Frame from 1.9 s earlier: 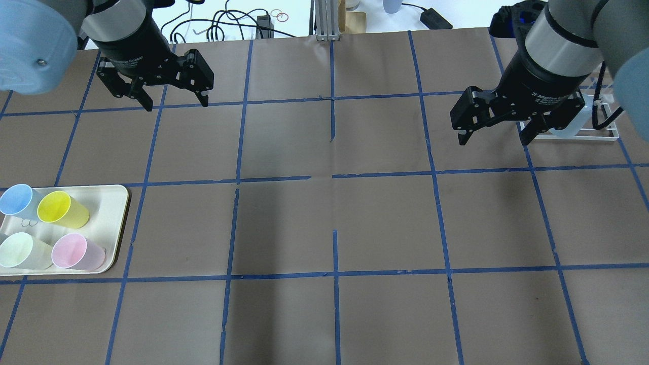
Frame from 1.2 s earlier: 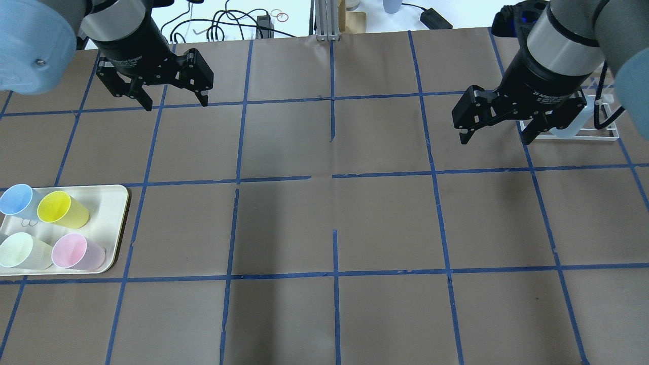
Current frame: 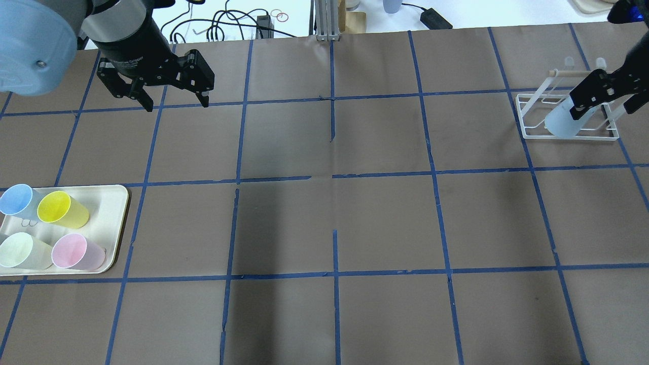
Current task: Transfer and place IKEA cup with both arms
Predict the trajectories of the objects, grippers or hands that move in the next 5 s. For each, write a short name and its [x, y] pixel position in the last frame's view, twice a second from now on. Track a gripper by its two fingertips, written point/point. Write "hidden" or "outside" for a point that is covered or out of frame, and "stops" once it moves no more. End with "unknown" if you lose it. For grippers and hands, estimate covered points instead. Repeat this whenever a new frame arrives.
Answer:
light blue cup: [569, 119] [569, 119] [569, 119] [569, 119] [569, 119] [569, 119] [570, 118] [573, 115] [586, 102] [558, 98] [512, 98]
robot's right gripper: [575, 114]/[625, 108] [582, 107]/[626, 97] [570, 115]/[611, 105] [565, 116]/[605, 107] [563, 116]/[601, 106] [563, 113]/[596, 105] [566, 112]/[592, 106] [569, 109]/[596, 102] [581, 96]/[611, 88] [595, 87]/[626, 78] [540, 91]/[568, 85]

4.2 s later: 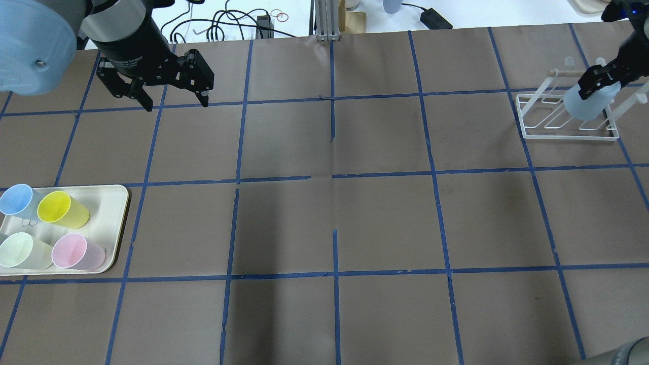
light blue cup: [590, 98] [544, 98] [498, 98] [439, 97] [348, 81] [301, 62] [282, 62] [281, 75] stops
robot's left gripper: [153, 107]/[204, 102] [153, 107]/[204, 104] [153, 106]/[203, 103] [151, 106]/[199, 97] [129, 111]/[166, 94] [141, 127]/[160, 101] [177, 105]/[182, 72] [215, 76]/[214, 33] [237, 80]/[236, 31] [248, 87]/[249, 35] [258, 86]/[261, 33]
robot's right gripper: [586, 93]/[616, 85] [588, 88]/[619, 79] [508, 90]/[534, 86] [392, 90]/[417, 95] [331, 58]/[350, 81] [313, 37]/[320, 75] [294, 46]/[297, 86] [293, 60]/[297, 97] stops

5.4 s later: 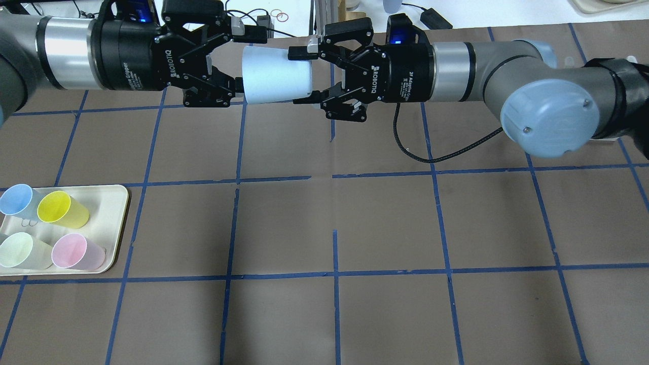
light blue cup: [277, 75] [277, 76] [276, 78] [274, 85] [223, 128] [171, 155] [118, 178] [85, 197] [88, 205] [92, 213] [93, 212]
robot's left gripper: [265, 84]/[267, 33] [272, 67]/[273, 54] [270, 61]/[270, 59] [268, 66]/[268, 63] [231, 115]/[233, 114] [163, 144]/[164, 144] [106, 169]/[108, 169] [100, 195]/[102, 195] [104, 209]/[106, 209] [100, 209]/[103, 209] [84, 198]/[110, 198]
robot's right gripper: [288, 58]/[292, 97] [287, 57]/[292, 96] [289, 55]/[295, 99] [312, 37]/[316, 93] [357, 35]/[362, 89] [378, 78]/[403, 120] [432, 116]/[475, 145] [479, 132]/[535, 148] [460, 135]/[517, 145] stops

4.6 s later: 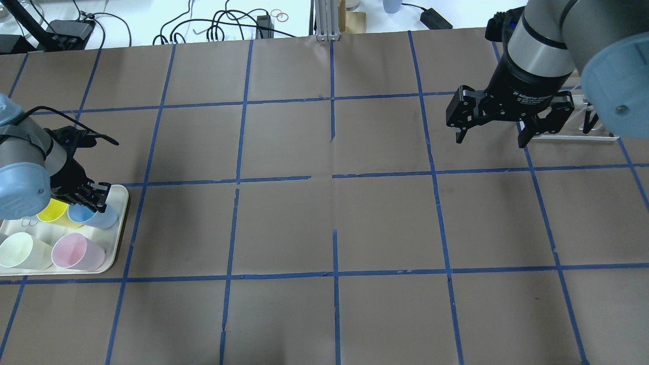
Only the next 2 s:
robot's left gripper: [100, 209]/[104, 209] [81, 195]/[110, 195] [86, 153]/[131, 151] [135, 125]/[183, 120] [162, 129]/[211, 125]

